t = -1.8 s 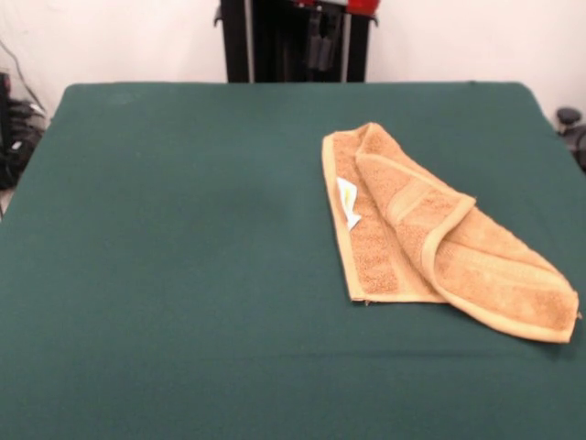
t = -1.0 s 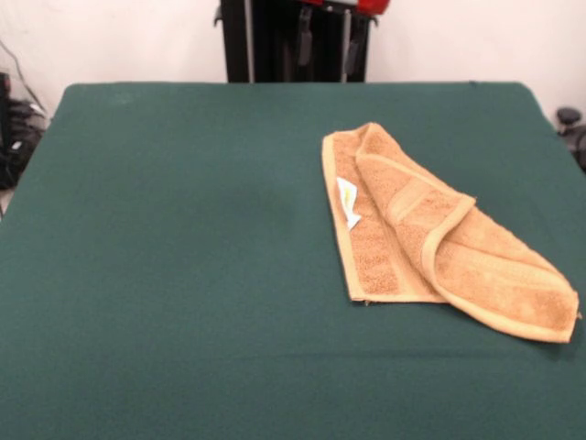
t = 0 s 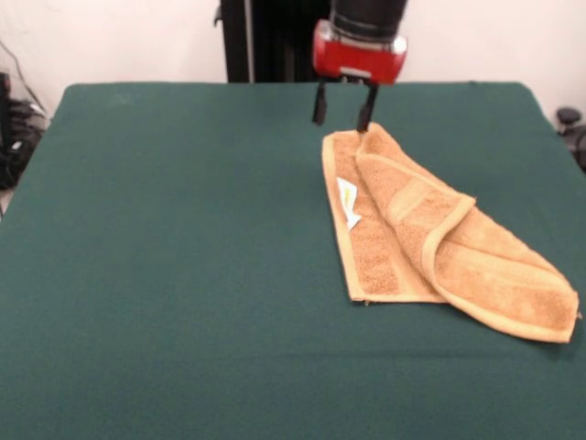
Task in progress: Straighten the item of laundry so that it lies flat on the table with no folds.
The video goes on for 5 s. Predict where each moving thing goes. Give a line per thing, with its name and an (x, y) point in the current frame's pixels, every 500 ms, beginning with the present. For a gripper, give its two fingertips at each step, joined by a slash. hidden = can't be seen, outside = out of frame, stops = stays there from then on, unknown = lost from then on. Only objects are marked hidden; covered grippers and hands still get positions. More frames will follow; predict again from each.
gripper: (354, 123)/(322, 117) (376, 147)/(346, 142) (390, 155)/(360, 152) (393, 164)/(362, 160) (394, 184)/(364, 181) (394, 186)/(364, 182) (394, 185)/(364, 181) (390, 186)/(372, 182) (383, 187)/(383, 187) stops

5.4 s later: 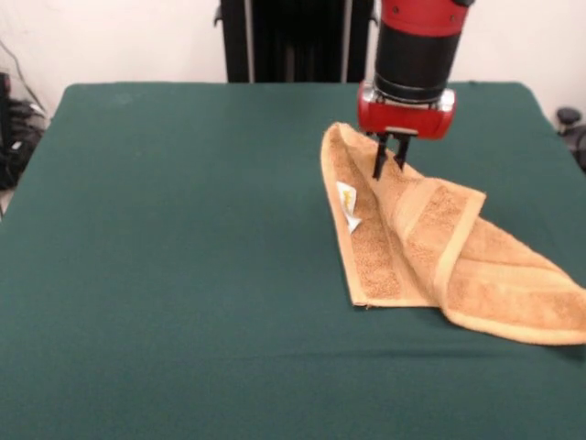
orange towel: (435, 244) (439, 240) (448, 230) (461, 215) (472, 202) (474, 188) (474, 169) (439, 146) (387, 142) (356, 158) (336, 160)
gripper: (387, 181)/(387, 181) (398, 175)/(397, 175) (441, 160)/(441, 160) (507, 125)/(506, 125) (523, 108)/(523, 108) (528, 98)/(528, 98) (517, 72)/(517, 72) (421, 45)/(421, 45) (344, 41)/(344, 41) (290, 82)/(289, 82) (261, 102)/(261, 102)

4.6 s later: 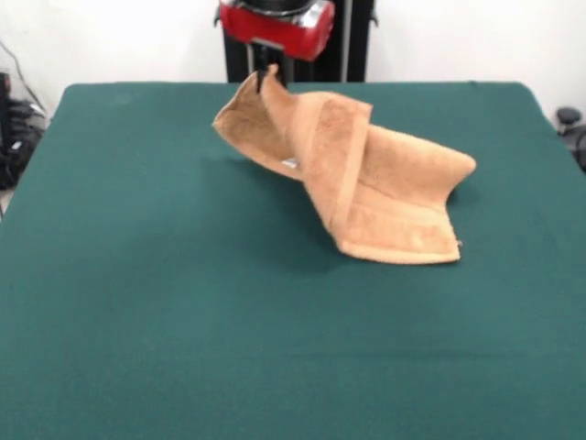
orange towel: (351, 165) (329, 158) (303, 153) (267, 150) (242, 143) (251, 134) (306, 133) (402, 168) (458, 216) (431, 226) (281, 166)
gripper: (271, 101)/(271, 101) (263, 83)/(263, 83) (250, 64)/(250, 64) (231, 39)/(231, 38) (224, 6)/(224, 6) outside outside (453, 34)/(453, 34) (517, 79)/(517, 79) (435, 77)/(434, 77) (245, 35)/(245, 35)

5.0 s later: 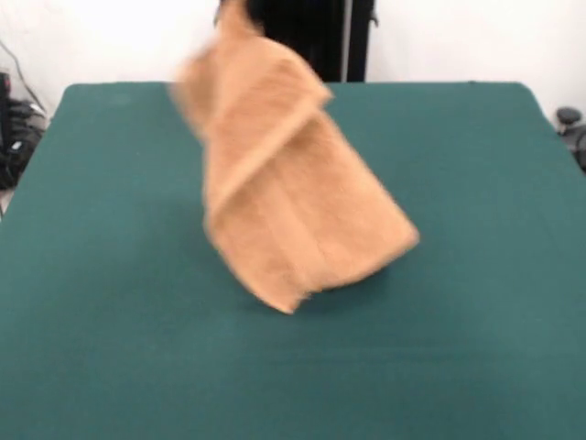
orange towel: (281, 166) (171, 159) (147, 151) (146, 135) (109, 95) (85, 75) (126, 81) (183, 104) (220, 124) (239, 135) (257, 135)
gripper: (245, 35)/(245, 35) (121, 9)/(121, 9) outside outside outside outside outside outside outside (236, 10)/(235, 10) (292, 36)/(292, 36)

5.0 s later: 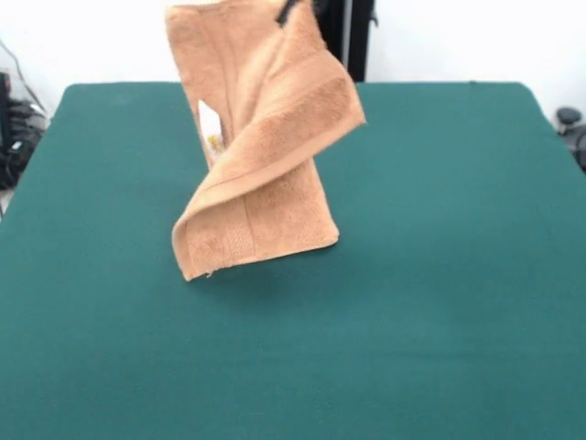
orange towel: (257, 135) (291, 143) (310, 152) (311, 159) (311, 168) (311, 175) (313, 177) (314, 176) (305, 175) (282, 194) (291, 201)
gripper: (297, 39)/(297, 39) (336, 59)/(336, 59) (370, 68)/(370, 68) (379, 83)/(379, 83) (377, 109)/(377, 109) (385, 141)/(385, 141) (387, 152)/(387, 152) (388, 143)/(387, 142) (371, 98)/(371, 98) (231, 10)/outside outside

